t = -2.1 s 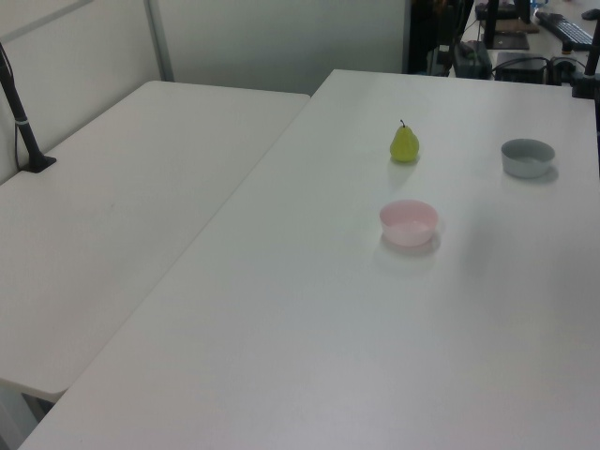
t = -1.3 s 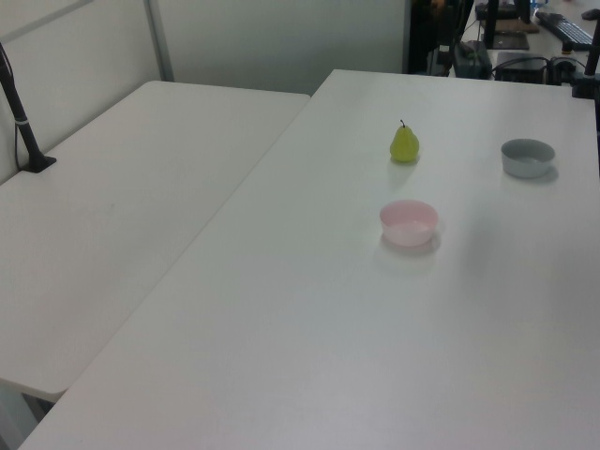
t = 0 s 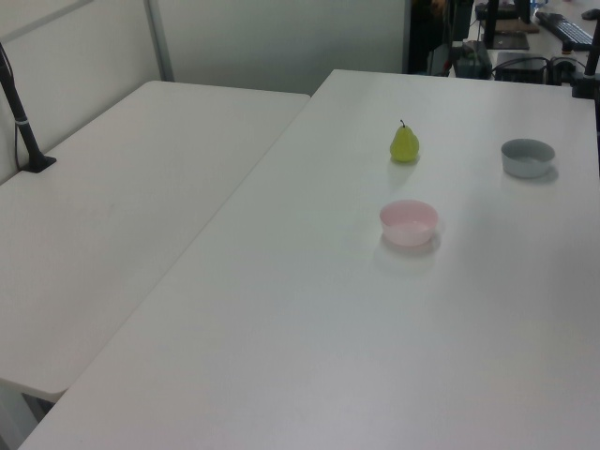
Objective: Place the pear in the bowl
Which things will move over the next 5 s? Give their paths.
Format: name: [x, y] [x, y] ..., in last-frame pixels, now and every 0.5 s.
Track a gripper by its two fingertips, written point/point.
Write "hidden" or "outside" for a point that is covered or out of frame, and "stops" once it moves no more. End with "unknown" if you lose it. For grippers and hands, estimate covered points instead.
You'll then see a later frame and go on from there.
green pear: [404, 144] [404, 144] [404, 144] [404, 144] [404, 144] [404, 144] [404, 144] [405, 142] [407, 137] [416, 104] [426, 83]
gripper: [448, 43]/[453, 59] [441, 41]/[443, 59] [426, 60]/[425, 78] [428, 80]/[422, 98] [417, 97]/[409, 115] [408, 114]/[400, 133] [410, 125]/[402, 145] [405, 135]/[399, 151] [409, 128]/[401, 145] [415, 93]/[407, 109] [428, 71]/[422, 86]

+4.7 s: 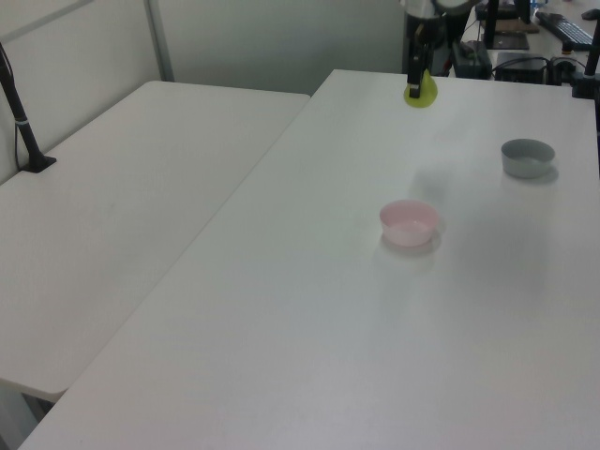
green pear: [421, 89] [430, 78] [439, 70] [442, 77] [432, 109] [422, 135] [414, 175] [405, 200] [406, 213] [407, 218] [407, 218]
gripper: [422, 80]/[415, 96] [431, 67]/[425, 81] [440, 60]/[435, 73] [443, 70]/[441, 84] [429, 102]/[428, 117] [420, 129]/[419, 145] [411, 167]/[412, 185] [402, 189]/[402, 208] [401, 202]/[402, 222] [401, 200]/[401, 223] [405, 184]/[404, 208]

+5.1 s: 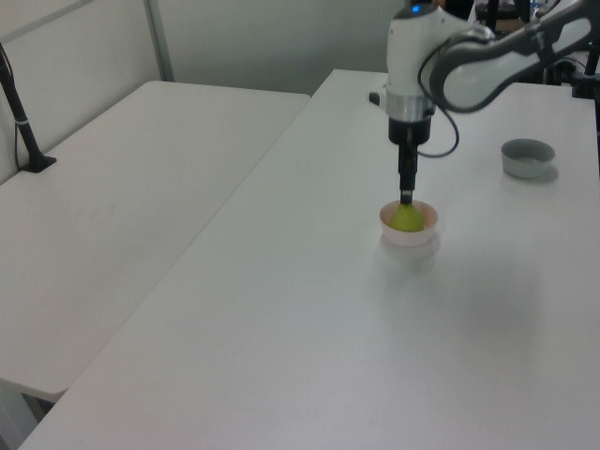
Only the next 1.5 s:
gripper: [406, 178]/[406, 202] [423, 131]/[416, 153] [452, 80]/[440, 98] [477, 49]/[463, 62]

